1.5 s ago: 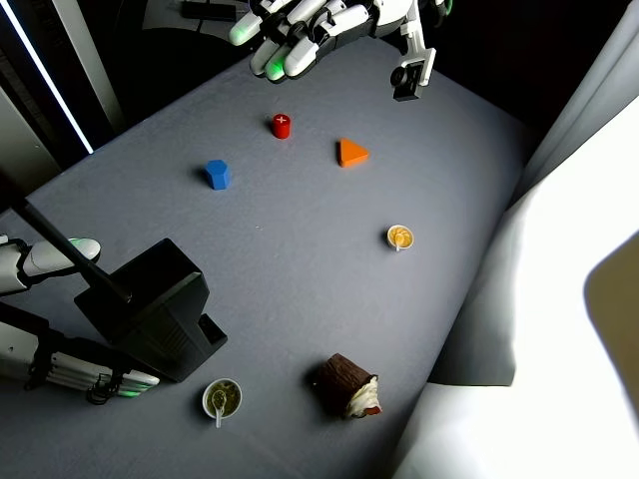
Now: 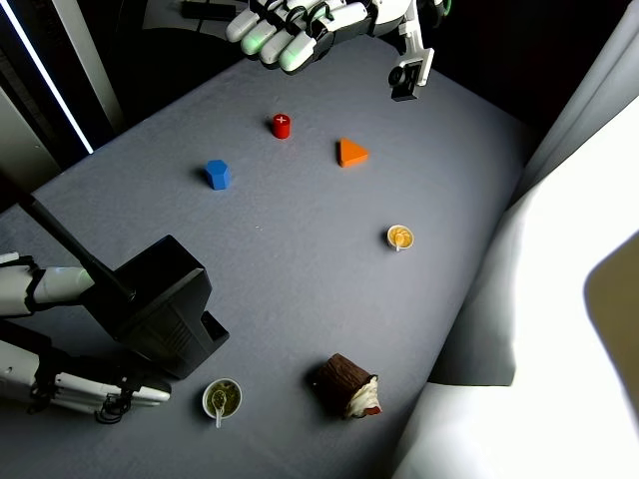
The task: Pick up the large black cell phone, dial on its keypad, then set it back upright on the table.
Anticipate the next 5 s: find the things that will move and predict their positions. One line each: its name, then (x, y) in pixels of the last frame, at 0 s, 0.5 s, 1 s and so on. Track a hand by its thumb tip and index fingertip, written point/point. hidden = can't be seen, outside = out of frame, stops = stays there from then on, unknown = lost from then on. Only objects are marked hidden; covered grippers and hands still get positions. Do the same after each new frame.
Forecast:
left robot hand: (104, 278)/(168, 393) (79, 279)/(147, 406) (54, 279)/(127, 420) (29, 279)/(107, 433) (55, 272)/(133, 424) (81, 265)/(159, 414) (99, 261)/(178, 405) (108, 265)/(191, 406) (114, 263)/(200, 408) (109, 246)/(208, 403) (110, 243)/(211, 399)
right robot hand: (259, 25)/(230, 37) (260, 35)/(234, 57) (261, 46)/(238, 78) (263, 56)/(243, 98) (262, 55)/(241, 96) (261, 53)/(240, 93) (260, 52)/(238, 91) (259, 50)/(237, 90) stops

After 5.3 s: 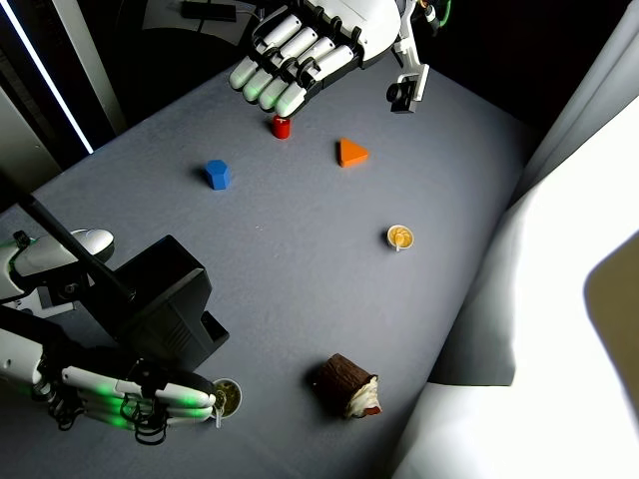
large black cell phone: (153, 300) (155, 298) (157, 296) (160, 298) (162, 300) stops
left robot hand: (111, 241)/(213, 397) (117, 239)/(218, 392) (124, 237)/(223, 386) (127, 238)/(226, 386) (129, 243)/(227, 391) (134, 249)/(230, 392) (137, 250)/(232, 390) (136, 251)/(232, 390) (138, 253)/(233, 395) (144, 255)/(234, 402) (147, 249)/(237, 396)

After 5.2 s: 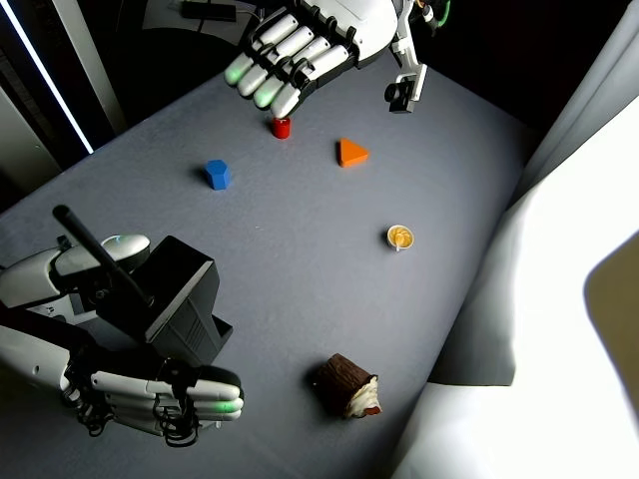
large black cell phone: (164, 301) (166, 299) (167, 295) (166, 288) (161, 277) (156, 257) (147, 221) (140, 201) (138, 200) stops
left robot hand: (148, 244)/(239, 389) (161, 241)/(242, 388) (166, 243)/(241, 375) (171, 245)/(239, 325) (165, 233)/(224, 288) (154, 212)/(219, 255) (128, 176)/(214, 204) (113, 159)/(208, 177) (110, 157)/(206, 175) stops
right robot hand: (254, 45)/(229, 81) (255, 46)/(231, 85) (254, 46)/(231, 85) (253, 44)/(228, 81) (253, 44)/(227, 82) (256, 46)/(235, 85) (266, 68)/(259, 114) (283, 86)/(270, 138) (305, 95)/(269, 149) (275, 105)/(226, 162) (260, 118)/(208, 185)

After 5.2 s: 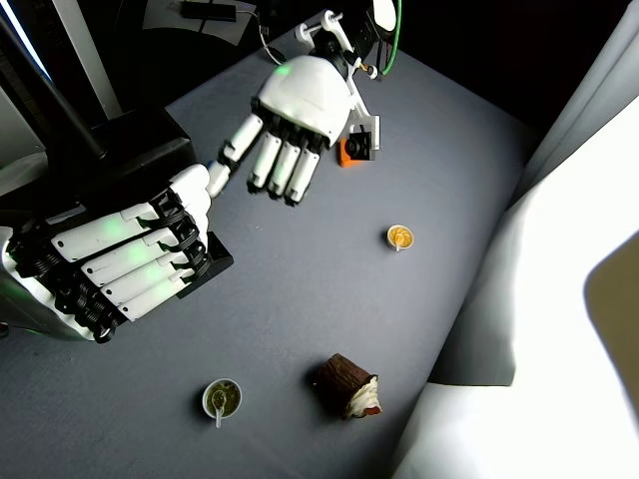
large black cell phone: (138, 195) (137, 194) (136, 194) (136, 193) (136, 193) (136, 193) (136, 191) (136, 204) (137, 229) (138, 249) (144, 261)
left robot hand: (110, 152)/(204, 169) (108, 151)/(202, 168) (107, 150)/(201, 167) (108, 149)/(202, 165) (108, 149)/(202, 166) (108, 149)/(202, 165) (108, 147)/(203, 163) (113, 159)/(202, 182) (121, 182)/(201, 215) (126, 202)/(200, 241) (134, 216)/(207, 253)
right robot hand: (258, 125)/(208, 197) (246, 122)/(194, 190) (235, 120)/(181, 183) (314, 133)/(278, 202) (300, 132)/(260, 202) (262, 130)/(214, 199) (240, 121)/(185, 186) (245, 98)/(197, 157) (252, 73)/(221, 123) (263, 31)/(243, 73) (311, 15)/(284, 77)

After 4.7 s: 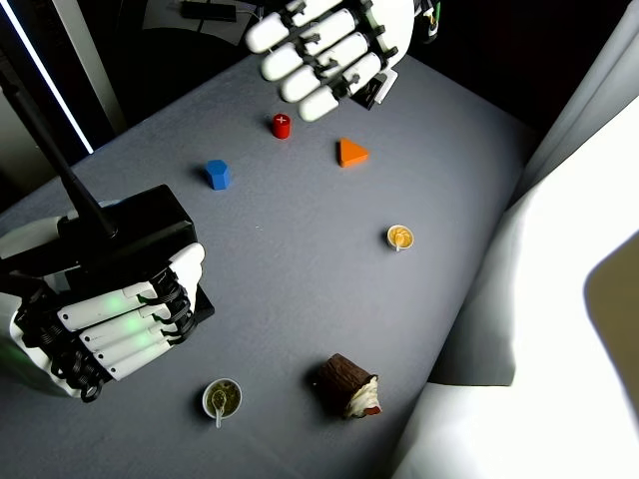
large black cell phone: (139, 255) (148, 265) (157, 257) (157, 261) (160, 263) (161, 263) (162, 263) (161, 269) stops
left robot hand: (126, 209)/(200, 247) (139, 221)/(212, 257) (148, 214)/(220, 249) (149, 217)/(219, 252) (155, 219)/(222, 253) (156, 220)/(222, 253) (156, 219)/(234, 261) (152, 206)/(237, 286) (95, 173)/(225, 310) (29, 202)/(163, 337) (0, 249)/(110, 356)
right robot hand: (270, 5)/(250, 44) (339, 22)/(308, 100) (326, 44)/(355, 178) (327, 35)/(354, 173) (325, 37)/(349, 172) (321, 37)/(346, 168) (321, 35)/(346, 165) stops

